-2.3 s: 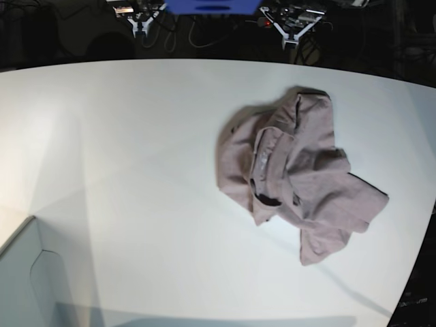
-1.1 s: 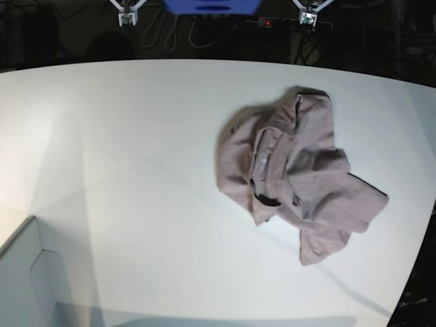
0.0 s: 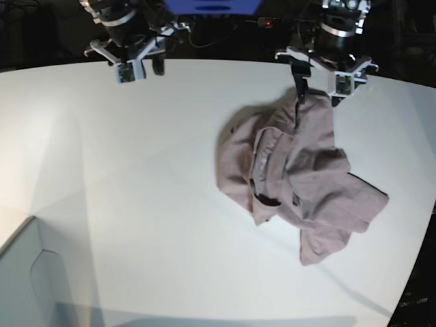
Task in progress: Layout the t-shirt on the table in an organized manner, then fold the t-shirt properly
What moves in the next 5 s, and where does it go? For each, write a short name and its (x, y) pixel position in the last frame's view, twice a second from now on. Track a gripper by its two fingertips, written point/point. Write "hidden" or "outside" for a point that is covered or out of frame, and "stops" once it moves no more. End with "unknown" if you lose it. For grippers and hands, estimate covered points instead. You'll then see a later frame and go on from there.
mauve t-shirt: (300, 176) (300, 176) (300, 176) (300, 176) (299, 176) (290, 177) (270, 177) (252, 173) (234, 169) (224, 169) (234, 172)
robot's left gripper: (332, 99)/(304, 96) (391, 114)/(365, 119) (407, 103)/(382, 110) (407, 104)/(382, 111) (407, 108)/(382, 116) (407, 115)/(382, 123) (395, 134)/(371, 142) (374, 158)/(352, 168) (365, 172)/(344, 183) (349, 185)/(348, 185) (397, 164)/(396, 165)
robot's right gripper: (162, 72)/(146, 75) (268, 106)/(250, 118) (305, 123)/(291, 135) (291, 130)/(278, 142) (288, 121)/(280, 129) (242, 151)/(241, 151) (120, 179)/(119, 179) (106, 185)/(104, 185) (96, 165)/(95, 165) (86, 159)/(85, 159) (88, 195)/(87, 195)

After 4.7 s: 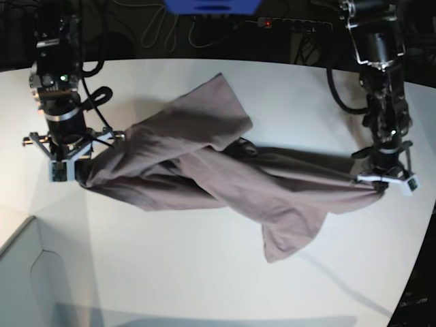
mauve t-shirt: (226, 170) (240, 174) (240, 183) (237, 181) (237, 181) (237, 181) (230, 178) (223, 175) (220, 180) (219, 190) (218, 200)
robot's left gripper: (379, 188)/(378, 188) (406, 154)/(406, 155) (407, 169)/(407, 169) (401, 182)/(400, 182) (401, 180)/(401, 180) (401, 180)/(401, 180) (401, 181)/(401, 181) (395, 167)/(394, 168) (381, 191)/(381, 192) (376, 159)/(375, 160) (386, 211)/(385, 211)
robot's right gripper: (83, 177)/(82, 177) (90, 208)/(89, 208) (86, 224)/(65, 224) (102, 181)/(82, 180) (140, 155)/(118, 156) (166, 127)/(147, 130) (164, 110)/(163, 110) (83, 135)/(82, 135) (73, 146)/(71, 147) (73, 136)/(72, 136) (79, 188)/(77, 188)

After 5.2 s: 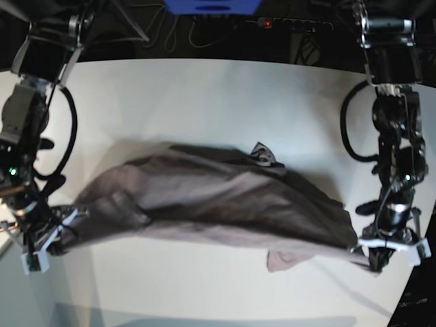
mauve t-shirt: (218, 204) (227, 275) (217, 308) (210, 296) (215, 234) (219, 188) (221, 170) (219, 160) stops
robot's left gripper: (378, 264)/(377, 264) outside outside (375, 306)/(375, 306) (381, 158)/(381, 158) (375, 131)/(374, 132) (409, 126)/(409, 126) (405, 114)/(404, 114) (414, 111)/(404, 124) (418, 193)/(408, 209) (380, 226)/(365, 237)
robot's right gripper: (61, 246)/(60, 246) outside outside (62, 279)/(61, 279) (91, 145)/(90, 146) (80, 114)/(79, 114) (91, 73)/(90, 73) (107, 48)/(106, 48) (103, 50)/(92, 55) (86, 115)/(65, 120) (107, 147)/(89, 153)

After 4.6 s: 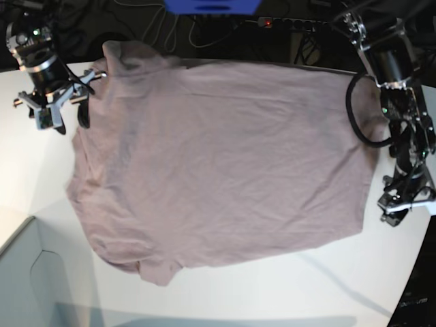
mauve t-shirt: (219, 158) (219, 158) (219, 158) (216, 158) (204, 157) (195, 155) (195, 155) (196, 156) (200, 158) (204, 161) (211, 163)
robot's left gripper: (406, 205)/(395, 221) (375, 224)/(359, 234) (365, 196)/(350, 205) (342, 209)/(341, 209) (272, 175)/(270, 174) (258, 155)/(235, 145) (318, 161)/(296, 164) (290, 159)/(269, 159) (278, 197)/(277, 197) (327, 276)/(326, 277) (359, 279)/(355, 280)
robot's right gripper: (87, 124)/(66, 130) (112, 145)/(94, 150) (115, 139)/(97, 144) (118, 136)/(100, 142) (117, 134)/(99, 140) (119, 134)/(101, 140) (121, 128)/(103, 133) (121, 128)/(104, 134) (121, 128)/(103, 134) (120, 121)/(102, 127) (121, 116)/(103, 122)

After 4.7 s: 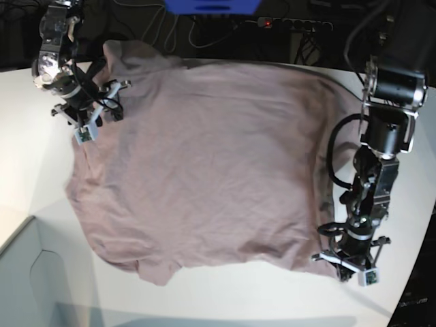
mauve t-shirt: (209, 162) (213, 163) (217, 163) (217, 163) (216, 165) (211, 170) (213, 169) (214, 169) (215, 170) (214, 166) (217, 164)
robot's left gripper: (344, 278)/(343, 278) (377, 266)/(355, 273) (402, 188)/(380, 200) (393, 105)/(372, 116) (387, 105)/(375, 112) (381, 105)/(378, 107) (374, 97)/(374, 97) (393, 105)/(392, 106) (393, 109)/(392, 110) (400, 117)/(400, 117) (417, 119)/(416, 120)
robot's right gripper: (120, 118)/(103, 123) (120, 116)/(103, 122) (115, 121)/(97, 127) (115, 106)/(95, 113) (115, 99)/(96, 105) (91, 147)/(75, 149) (72, 164)/(54, 168) (90, 87)/(71, 89) (97, 73)/(79, 74) (97, 65)/(96, 65) (92, 74)/(91, 74)

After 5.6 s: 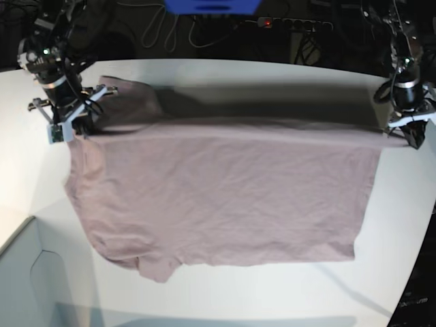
mauve t-shirt: (218, 187) (218, 192) (218, 196) (218, 198) (218, 198) (218, 198) (218, 198) (218, 198) (217, 200) (215, 207) (215, 207)
robot's left gripper: (418, 143)/(417, 144) (401, 182)/(400, 182) (399, 190)/(398, 191) (397, 193)/(396, 193) (393, 191)/(384, 200) (394, 161)/(382, 172) (387, 150)/(376, 162) (381, 156)/(380, 157) (382, 147)/(381, 147) (400, 188)/(399, 189) (402, 183)/(401, 184)
robot's right gripper: (89, 131)/(87, 131) (100, 163)/(99, 163) (100, 183)/(99, 183) (111, 187)/(110, 187) (104, 182)/(97, 184) (76, 162)/(62, 164) (74, 149)/(56, 151) (83, 142)/(66, 143) (77, 128)/(74, 129) (48, 173)/(45, 173) (56, 159)/(53, 160)

